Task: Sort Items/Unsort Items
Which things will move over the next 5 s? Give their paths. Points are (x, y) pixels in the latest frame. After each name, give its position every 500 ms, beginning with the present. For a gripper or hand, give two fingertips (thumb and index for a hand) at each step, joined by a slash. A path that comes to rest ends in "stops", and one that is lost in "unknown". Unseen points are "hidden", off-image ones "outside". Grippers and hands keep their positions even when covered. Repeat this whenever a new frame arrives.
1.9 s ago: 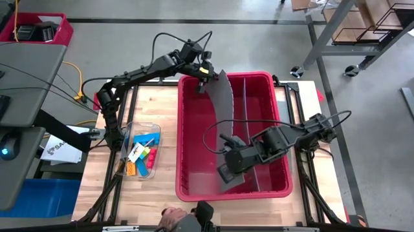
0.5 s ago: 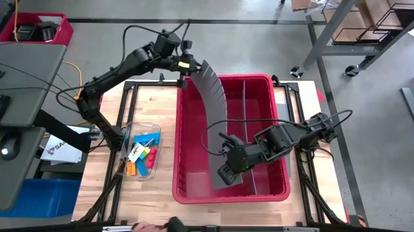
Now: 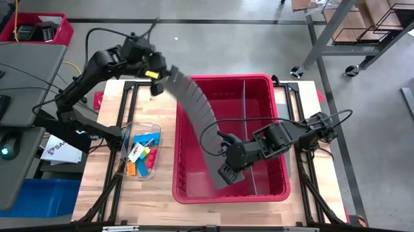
grey slotted divider sheet: (202, 125) (201, 128) (205, 130) (209, 131) (213, 133) (224, 127) (232, 126) (242, 127) (247, 127) stops
large red plastic bin: (230, 139) (230, 139) (237, 138) (243, 138) (250, 138) stops
thin grey divider sheet: (246, 137) (246, 137) (253, 137) (260, 138) (267, 138) stops
operator's hand: outside outside outside outside outside (186, 227)/(172, 221) outside outside (225, 226)/(213, 218) (227, 225)/(216, 218) (229, 223)/(219, 217)
robot's left gripper: (170, 76)/(170, 76) (169, 81)/(169, 81) (172, 93)/(173, 93) (184, 91)/(184, 91) (195, 84)/(195, 84) (211, 61)/(211, 61) (224, 71)/(224, 71) (234, 81)/(234, 81) (241, 82)/(241, 82) (244, 80)/(244, 80) (245, 77)/(245, 77)
robot's right gripper: (223, 167)/(223, 167) (224, 168)/(224, 168) (232, 154)/(232, 154) (230, 149)/(230, 149) (232, 150)/(232, 150) (236, 164)/(236, 164) (233, 173)/(233, 173) (240, 161)/(240, 161) (242, 168)/(242, 168) (248, 166)/(248, 166) (249, 163)/(249, 163)

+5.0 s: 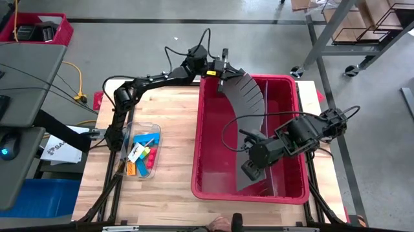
grey slotted divider sheet: (248, 128) (248, 130) (248, 130) (256, 129) (254, 130) (251, 130) (252, 130) (251, 132) (249, 136) (245, 139) (242, 140)
operator's hand: (229, 223)/(219, 217) (231, 226)/(220, 219) (233, 227)/(223, 220) (233, 228)/(223, 222) (234, 229)/(223, 224) (234, 228)/(224, 223) (234, 228)/(224, 223) (234, 228)/(222, 223) (232, 228)/(217, 223) (231, 228)/(213, 225) (227, 228)/(210, 224)
robot's left gripper: (245, 77)/(245, 77) (247, 83)/(247, 83) (249, 82)/(249, 82) (249, 79)/(249, 79) (249, 82)/(249, 82) (250, 82)/(250, 82) (250, 82)/(250, 82) (250, 83)/(250, 83) (249, 83)/(249, 83) (248, 85)/(248, 86) (247, 80)/(247, 87)
robot's right gripper: (249, 163)/(249, 163) (249, 164)/(249, 164) (246, 161)/(246, 161) (260, 162)/(260, 162) (254, 162)/(254, 162) stops

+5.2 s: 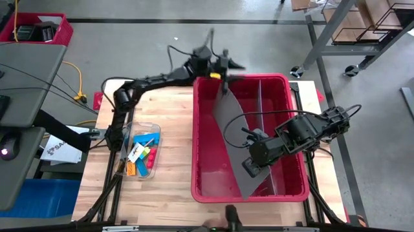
grey slotted divider sheet: (241, 140) (239, 135) (238, 131) (237, 131) (235, 132) (234, 133) (231, 135) (227, 135) (225, 134) (224, 127) (222, 111)
large red plastic bin: (248, 138) (245, 134) (243, 129) (243, 128) (243, 128) (243, 128) (242, 129) (241, 129) (240, 130) (237, 126) (232, 121)
thin grey divider sheet: (264, 137) (261, 133) (259, 129) (258, 128) (258, 128) (258, 128) (258, 128) (257, 127) (255, 127) (253, 124) (248, 121)
operator's hand: (224, 227)/(208, 222) outside outside outside (206, 222)/(173, 221) (208, 221)/(176, 219) (209, 223)/(180, 217) (204, 227)/(177, 218) (195, 229)/(166, 222) outside outside
robot's left gripper: (245, 66)/(245, 74) (209, 58)/(210, 65) (190, 105)/(190, 108) (213, 78)/(213, 86) (223, 85)/(220, 94) (222, 86)/(218, 94) (225, 91)/(220, 99) (217, 97)/(217, 97) (213, 83)/(212, 84) (207, 71)/(206, 75) (184, 50)/(185, 57)
robot's right gripper: (252, 165)/(252, 165) (249, 158)/(249, 158) (247, 152)/(247, 152) (247, 153)/(247, 153) (246, 153)/(246, 153) (244, 152)/(244, 152) (244, 151)/(244, 151) (245, 152)/(245, 152) (246, 151)/(246, 151) (239, 142)/(239, 142) (248, 128)/(248, 128)

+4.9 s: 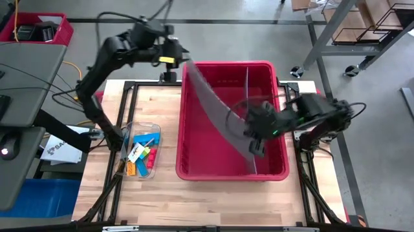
grey slotted divider sheet: (223, 114) (218, 98) (230, 98) (225, 114) (215, 133) (206, 152) (179, 137) (207, 120) (233, 94) (244, 95) (241, 121)
robot's left gripper: (188, 52)/(188, 58) (175, 43)/(177, 50) (176, 41)/(178, 47) (178, 40)/(180, 46) (180, 42)/(181, 48) (180, 43)/(182, 49) (192, 67)/(193, 72) (198, 71)/(199, 74) (200, 71)/(200, 74) (200, 77)/(200, 82) (184, 86)/(186, 91)
robot's right gripper: (245, 134)/(245, 134) (248, 117)/(248, 117) (271, 125)/(271, 125) (272, 129)/(272, 129) (251, 156)/(251, 156) (226, 165)/(226, 165) (222, 149)/(222, 149) (240, 116)/(240, 116) (259, 125)/(259, 125) (266, 122)/(266, 122) (253, 135)/(253, 135)

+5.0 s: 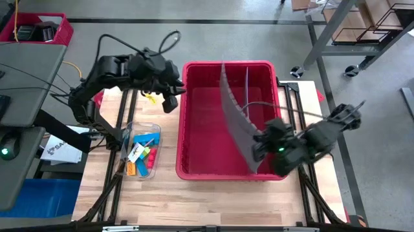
grey slotted divider sheet: (241, 121) (234, 119) (227, 117) (221, 116) (223, 119) (223, 120) (221, 121) (221, 120) (220, 119) stops
robot's left gripper: (184, 86)/(186, 91) (194, 102)/(195, 107) (191, 111)/(193, 116) (203, 105)/(205, 109) (190, 92)/(191, 95) (194, 90)/(195, 93) (198, 97)/(199, 100) (157, 109)/(158, 112) (175, 131)/(176, 131) (184, 136)/(184, 136) (185, 134)/(185, 134)
robot's right gripper: (253, 135)/(253, 135) (239, 133)/(239, 133) (235, 132)/(235, 132) (234, 128)/(234, 128) (236, 138)/(236, 138) (237, 143)/(237, 143) (232, 137)/(232, 137) (234, 134)/(234, 134) (236, 136)/(236, 136) (233, 150)/(233, 150) (227, 144)/(227, 144)

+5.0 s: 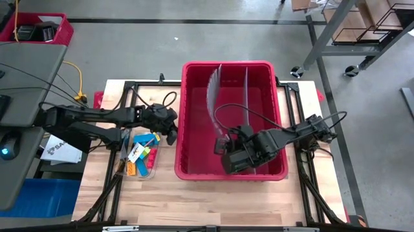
large red plastic bin: (230, 121) (232, 121) (234, 121) (236, 121) (237, 121) (238, 123) (239, 126) stops
thin grey divider sheet: (247, 121) (249, 121) (250, 121) (252, 121) (253, 121) (255, 123) (256, 126) stops
robot's right gripper: (227, 144)/(227, 144) (226, 144)/(226, 144) (227, 146)/(227, 146) (227, 145)/(227, 145) (230, 146)/(230, 146) (232, 151)/(232, 151) (230, 155)/(230, 155) (226, 154)/(226, 154) (226, 157)/(229, 158) (228, 166)/(238, 168) (228, 143)/(237, 144)

